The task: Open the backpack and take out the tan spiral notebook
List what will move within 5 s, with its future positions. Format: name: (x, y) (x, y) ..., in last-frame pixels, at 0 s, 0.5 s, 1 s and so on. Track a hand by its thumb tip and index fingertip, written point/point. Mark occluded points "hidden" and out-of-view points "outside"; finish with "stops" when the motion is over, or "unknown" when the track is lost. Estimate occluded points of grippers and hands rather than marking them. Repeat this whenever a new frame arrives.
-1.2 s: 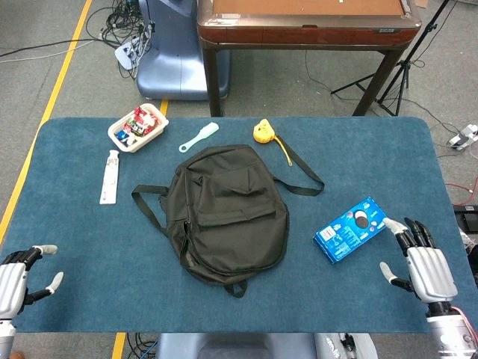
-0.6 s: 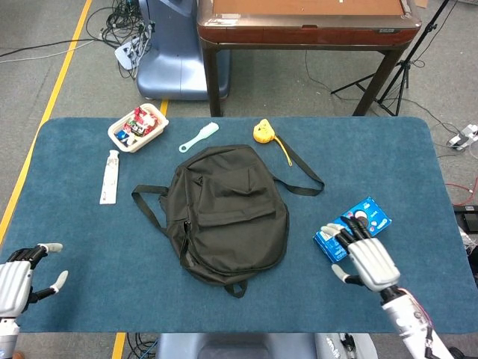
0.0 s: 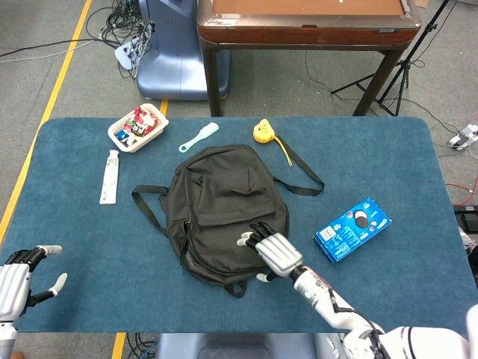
left robot hand: (65, 274)/(61, 249) (61, 276)/(55, 251) (65, 272)/(61, 246) (79, 264)/(76, 240) (123, 256)/(126, 239) (175, 262)/(182, 248) (190, 256)/(203, 238) (199, 257)/(218, 239) (202, 257)/(226, 234) (205, 255)/(234, 228) (211, 254)/(232, 229)
right robot hand: (258, 276)/(239, 243) (239, 275)/(220, 246) (238, 262)/(226, 244) (238, 244)/(231, 234) (240, 210)/(235, 201) (246, 197)/(241, 189) (245, 195)/(240, 187) (243, 192)/(238, 185) (244, 191)/(239, 184) stops

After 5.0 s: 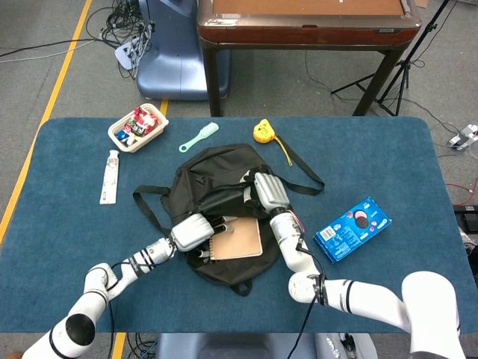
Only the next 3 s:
tan spiral notebook: (235, 238) (239, 233) (232, 233) (188, 228) (154, 207) (166, 190) (177, 201)
left robot hand: (211, 254)/(232, 229) (217, 245)/(224, 233) (214, 244)/(215, 230) (173, 231)/(173, 221) (149, 204)/(147, 194) (165, 189)/(163, 177) (190, 211)/(190, 189)
right robot hand: (246, 188)/(241, 182) (249, 185)/(244, 178) (254, 189)/(249, 182) (247, 229)/(236, 200) (269, 242)/(260, 194) (304, 234)/(303, 181) (328, 231)/(332, 177)

